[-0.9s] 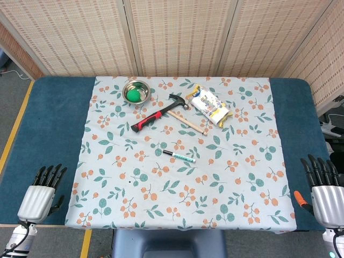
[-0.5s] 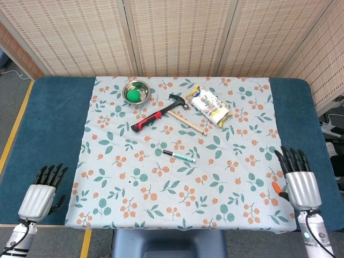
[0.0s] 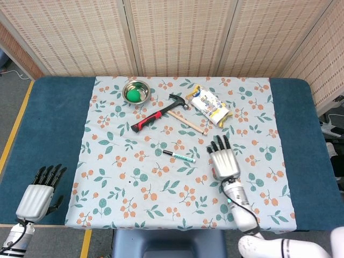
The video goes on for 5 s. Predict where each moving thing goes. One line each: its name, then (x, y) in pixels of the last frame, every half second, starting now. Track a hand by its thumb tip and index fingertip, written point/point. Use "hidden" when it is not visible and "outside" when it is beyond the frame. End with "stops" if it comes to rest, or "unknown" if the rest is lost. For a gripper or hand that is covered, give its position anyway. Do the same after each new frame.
white and green marker pen: (181, 156) (181, 156) (181, 160) (182, 160) (169, 162) (165, 162) (161, 164) (160, 163) (158, 165) (157, 166) (156, 167)
black marker cap: (168, 153) (168, 153) (168, 159) (169, 160) (155, 162) (150, 161) (147, 163) (146, 163) (144, 164) (143, 165) (142, 166)
left robot hand: (62, 196)/(66, 168) (59, 195)/(63, 168) (59, 196)/(62, 168) (60, 196)/(64, 168) (88, 177)/(94, 158) (121, 172)/(127, 154) (131, 171)/(137, 155) (133, 168)/(139, 154) (137, 168)/(142, 155) (140, 168)/(144, 157) (140, 168)/(144, 157)
right robot hand: (213, 169)/(208, 148) (186, 161)/(184, 146) (184, 162)/(182, 149) (184, 161)/(182, 149) (171, 163)/(168, 153) (168, 163)/(165, 152) (165, 164)/(162, 154) (164, 164)/(160, 154) (162, 166)/(158, 155) (161, 167)/(157, 156) (160, 167)/(156, 157)

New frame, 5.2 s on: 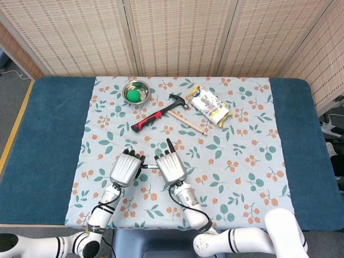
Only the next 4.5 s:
white and green marker pen: (156, 167) (154, 168) (154, 167) (159, 165) (155, 167) (155, 168) (154, 167) (159, 164) (169, 163) (179, 168)
black marker cap: (142, 166) (140, 166) (140, 165) (145, 164) (141, 165) (141, 166) (140, 164) (138, 162) (136, 162) (132, 167)
left robot hand: (140, 168)/(144, 157) (144, 165)/(146, 156) (138, 164)/(141, 153) (135, 167)/(143, 148) (140, 168)/(144, 157) (141, 168)/(145, 158) (141, 167)/(145, 157) (139, 165)/(142, 155) (136, 165)/(139, 154) (133, 169)/(135, 159)
right robot hand: (160, 167)/(156, 157) (158, 168)/(154, 158) (159, 168)/(155, 157) (163, 166)/(159, 156) (159, 168)/(155, 158) (159, 169)/(155, 158) (160, 167)/(155, 157) (163, 165)/(159, 154) (172, 164)/(169, 153) (182, 168)/(178, 158)

